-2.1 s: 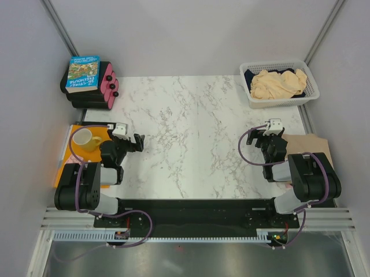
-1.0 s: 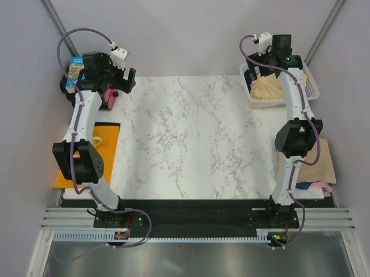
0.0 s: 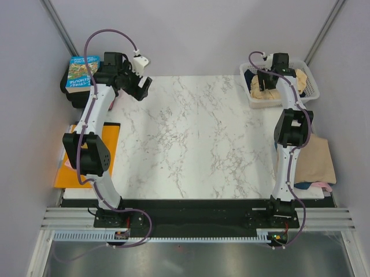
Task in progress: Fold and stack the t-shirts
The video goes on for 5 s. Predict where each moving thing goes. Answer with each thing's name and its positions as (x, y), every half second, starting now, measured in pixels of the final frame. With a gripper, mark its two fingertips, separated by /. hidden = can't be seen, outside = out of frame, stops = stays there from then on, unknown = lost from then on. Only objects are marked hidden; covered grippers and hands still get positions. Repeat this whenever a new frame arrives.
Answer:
pale yellow t-shirt: (277, 84) (277, 84) (276, 83) (253, 66) (225, 95) (196, 129) (187, 140) (187, 140) (187, 140) (188, 140) (195, 134)
robot's left gripper: (133, 83)/(147, 95) (136, 83)/(150, 95) (141, 84)/(153, 97) (147, 84)/(159, 96) (147, 82)/(159, 92) (142, 82)/(152, 89) (140, 91)/(151, 103) (138, 106)/(145, 121) (134, 101)/(141, 116) (135, 100)/(143, 114) (136, 94)/(144, 109)
robot's right gripper: (262, 89)/(275, 86) (264, 90)/(264, 90) (270, 63)/(270, 63) (249, 35)/(249, 35) (215, 22)/(215, 22) (215, 106)/(217, 89) (221, 114)/(219, 96) (214, 151)/(206, 137) (207, 154)/(201, 144) (209, 128)/(209, 128) (225, 89)/(225, 89)

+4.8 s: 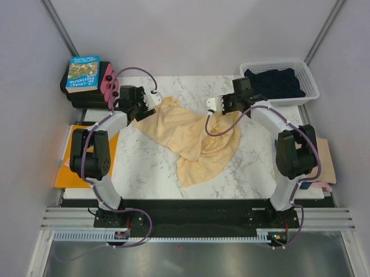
pale yellow t-shirt: (193, 137) (197, 130) stops
robot's left gripper: (136, 97)/(144, 112) (135, 94)/(144, 108) (137, 108)/(145, 123) (142, 113)/(146, 129) (143, 114)/(146, 130) (142, 114)/(145, 130) (142, 114)/(145, 130) (142, 114)/(145, 130) (142, 115)/(145, 130) (143, 115)/(145, 131) (136, 116)/(137, 132)
robot's right gripper: (224, 102)/(224, 102) (226, 89)/(225, 78) (218, 114)/(216, 102) (224, 144)/(220, 132) (213, 154)/(209, 143) (211, 155)/(207, 144) (213, 153)/(211, 144) (212, 143)/(212, 142) (211, 138)/(211, 138) (212, 129)/(212, 129) (213, 127)/(213, 127)

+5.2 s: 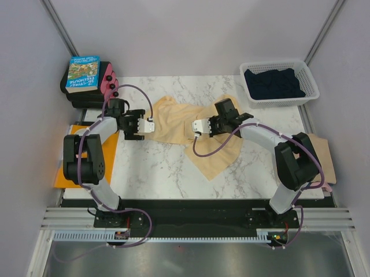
pale yellow t-shirt: (199, 129) (199, 129) (199, 129) (200, 129) (202, 129) (198, 121) (183, 97) (206, 92) (213, 92) (182, 104) (174, 67)
robot's left gripper: (139, 118)/(138, 135) (139, 118)/(136, 133) (141, 123)/(137, 135) (143, 135)/(143, 135) (144, 133)/(144, 133) (136, 88)/(136, 88) (107, 26)/(107, 26) (118, 55)/(118, 55) (105, 45)/(105, 45) (109, 43)/(109, 43) outside
robot's right gripper: (213, 126)/(213, 126) (213, 125)/(213, 125) (214, 125)/(214, 125) (215, 124)/(215, 124) (216, 123)/(216, 123) (232, 86)/(232, 86) (255, 25)/(255, 25) outside outside (238, 24)/(238, 24) outside

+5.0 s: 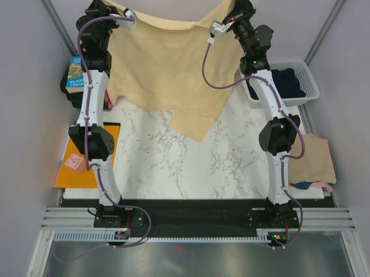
pale yellow t-shirt: (174, 67) (178, 77) (178, 99) (178, 116) (180, 125) (182, 129) (183, 134) stops
robot's left gripper: outside outside (131, 113)/(131, 113) (132, 147)/(132, 147) (125, 178)/(125, 178) (119, 185)/(119, 185) (122, 173)/(115, 187) (125, 143)/(120, 162) (135, 109)/(136, 128) (142, 112)/(142, 130) (141, 111)/(143, 129)
robot's right gripper: outside outside (234, 87)/(234, 87) (240, 151)/(240, 151) (252, 169)/(252, 169) (260, 168)/(260, 168) (267, 179)/(259, 168) (252, 146)/(248, 136) (227, 89)/(231, 79) (207, 91)/(213, 84) (206, 93)/(213, 89)

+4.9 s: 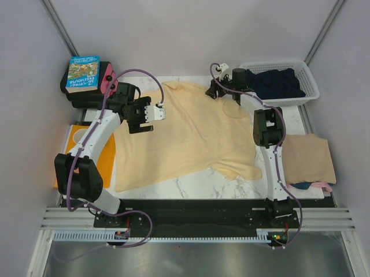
pale yellow t-shirt: (183, 134) (183, 134) (183, 134) (183, 134) (183, 135) (183, 141) stops
robot's right gripper: (206, 94)/(212, 89) (205, 91)/(211, 87) (206, 92)/(206, 92) (201, 95)/(201, 95) (194, 95)/(194, 95) (202, 128)/(202, 128) (199, 113)/(200, 105) (198, 105)/(201, 102) (199, 110)/(202, 108) (200, 110)/(205, 106) (197, 110)/(197, 110)

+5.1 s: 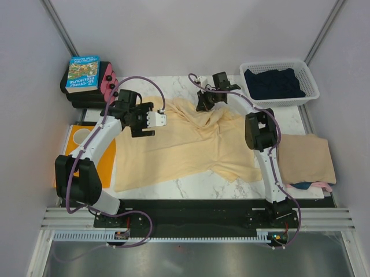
pale yellow t-shirt: (183, 141) (183, 138) (184, 136) (184, 135) (184, 135) (184, 135) (184, 135) (184, 135) (187, 136) (188, 136) (191, 141)
robot's left gripper: (145, 114)/(146, 132) (146, 115)/(147, 133) (150, 116)/(151, 134) (153, 117)/(154, 134) (152, 114)/(154, 129) (149, 117)/(149, 117) (144, 112)/(144, 112) (141, 113)/(141, 113) (137, 121)/(137, 121) (137, 134)/(137, 134) (138, 148)/(138, 148)
robot's right gripper: (197, 110)/(197, 110) (201, 81)/(201, 81) (206, 81)/(209, 68) (217, 65)/(226, 52) (231, 77)/(231, 77) (225, 93)/(225, 93) (221, 102)/(221, 102) (231, 105)/(231, 105) (243, 108)/(243, 108) (243, 111)/(243, 111) (242, 119)/(242, 119)

